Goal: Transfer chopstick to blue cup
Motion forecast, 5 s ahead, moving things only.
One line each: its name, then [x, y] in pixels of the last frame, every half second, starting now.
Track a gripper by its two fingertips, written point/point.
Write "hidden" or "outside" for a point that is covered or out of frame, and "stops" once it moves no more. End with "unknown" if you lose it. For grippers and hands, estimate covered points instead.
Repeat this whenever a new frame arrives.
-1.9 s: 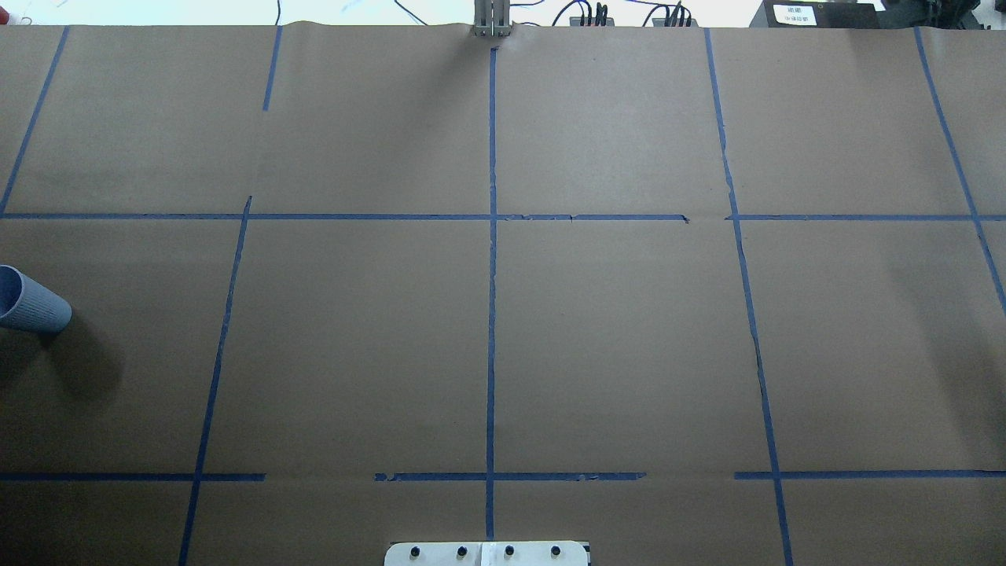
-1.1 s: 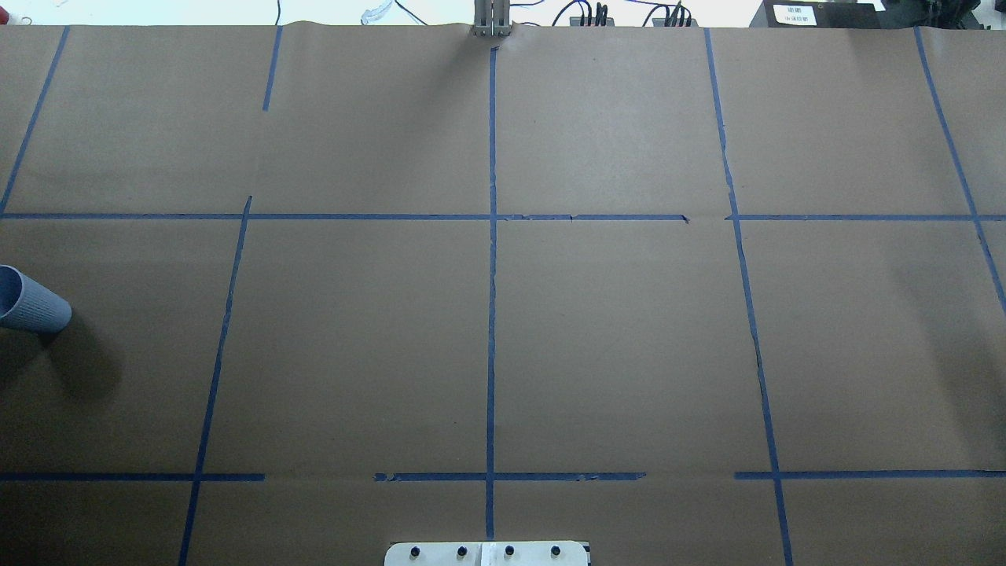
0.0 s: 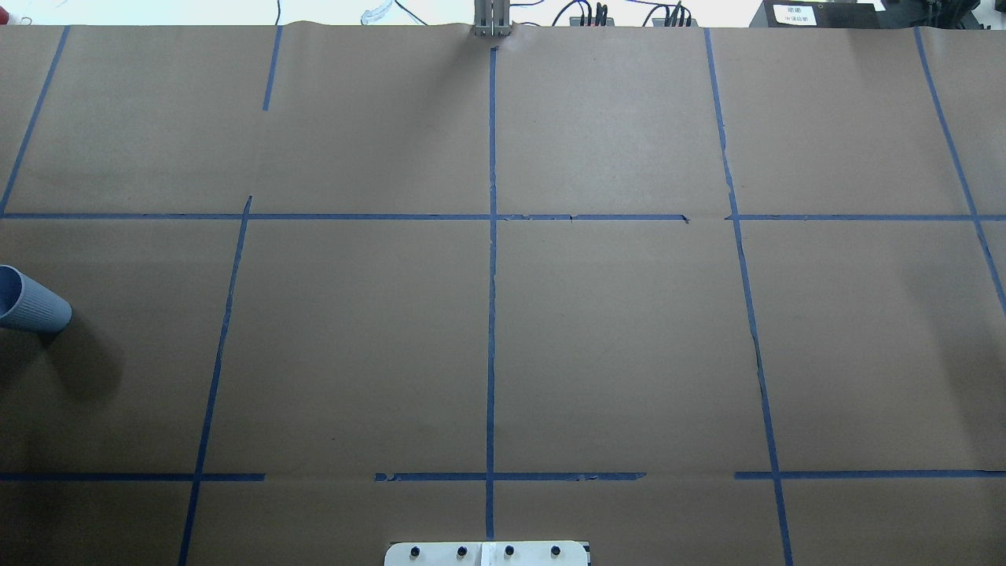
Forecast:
blue cup: [28, 299] [28, 299] [32, 295] [37, 291] [48, 277] [232, 253] [437, 279] [481, 293] [488, 302] stops
robot's left gripper: outside outside outside/[1, 306] outside/[9, 320] [24, 290]/[26, 290] [213, 273]/[216, 272] [419, 301]/[422, 300] [458, 311]/[461, 310] [465, 322]/[468, 320] [465, 325]/[474, 322] [441, 307]/[490, 288]

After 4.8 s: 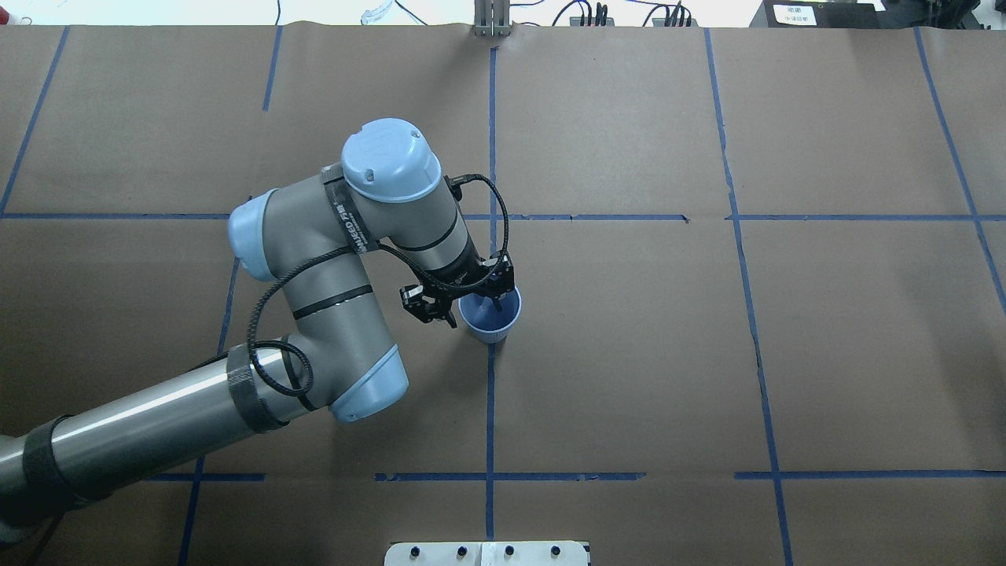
pink chopstick: hidden hidden hidden hidden hidden hidden hidden hidden hidden [742, 186] [572, 227]
robot's left gripper: [454, 321]/[493, 306] [371, 274]/[432, 245] [331, 269]/[392, 239] [325, 272]/[386, 241] [325, 274]/[387, 244] stops
robot's right gripper: outside outside outside outside outside outside outside outside outside [734, 188]/[740, 193] [540, 229]/[546, 234]

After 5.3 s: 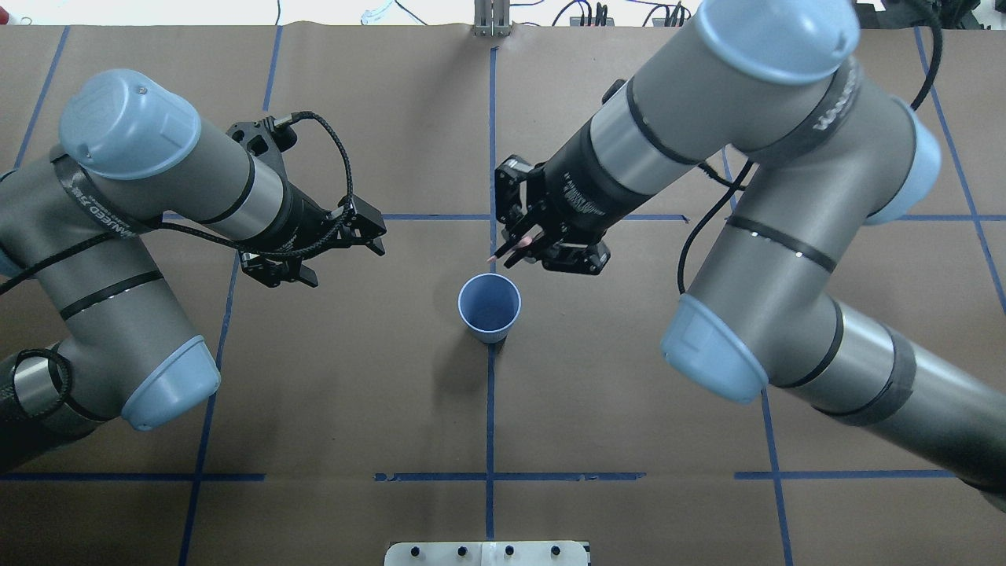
pink chopstick: [514, 247] [496, 281] [492, 300] [489, 330] stops
robot's left gripper: [318, 280]/[378, 250] [315, 280]/[375, 251] [315, 280]/[375, 251] [301, 282]/[361, 256] [177, 301]/[242, 289] outside/[32, 289] outside outside outside outside outside
robot's right gripper: [504, 255]/[509, 260] [487, 294]/[493, 299] [485, 291]/[493, 299] [512, 240]/[555, 284] [703, 204]/[761, 245] [906, 202]/[972, 219] outside outside outside stops

